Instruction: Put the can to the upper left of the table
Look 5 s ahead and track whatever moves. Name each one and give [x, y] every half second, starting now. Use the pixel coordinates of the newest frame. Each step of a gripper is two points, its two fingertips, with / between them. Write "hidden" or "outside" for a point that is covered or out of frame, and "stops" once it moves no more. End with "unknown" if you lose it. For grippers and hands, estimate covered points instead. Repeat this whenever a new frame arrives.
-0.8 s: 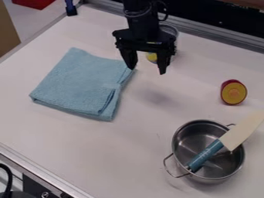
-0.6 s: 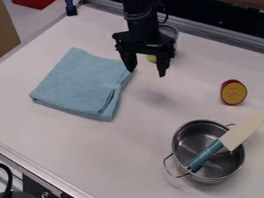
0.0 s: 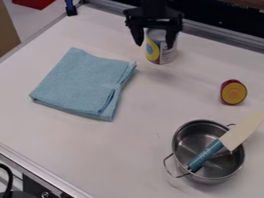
tin can with colorful label: [161, 44] [161, 44] [161, 44] [161, 45] [161, 50] [161, 62] [160, 80] [142, 98] [126, 112] [116, 118] [118, 117]
black robot gripper: [139, 46]/[170, 49] [147, 23]/[177, 23] [150, 22]/[178, 22] [151, 24]/[179, 24] [148, 36]/[178, 38] [148, 51]/[180, 56] [148, 68]/[181, 75] [135, 86]/[166, 93] [121, 97]/[150, 106] [111, 97]/[141, 106] [124, 82]/[154, 88]

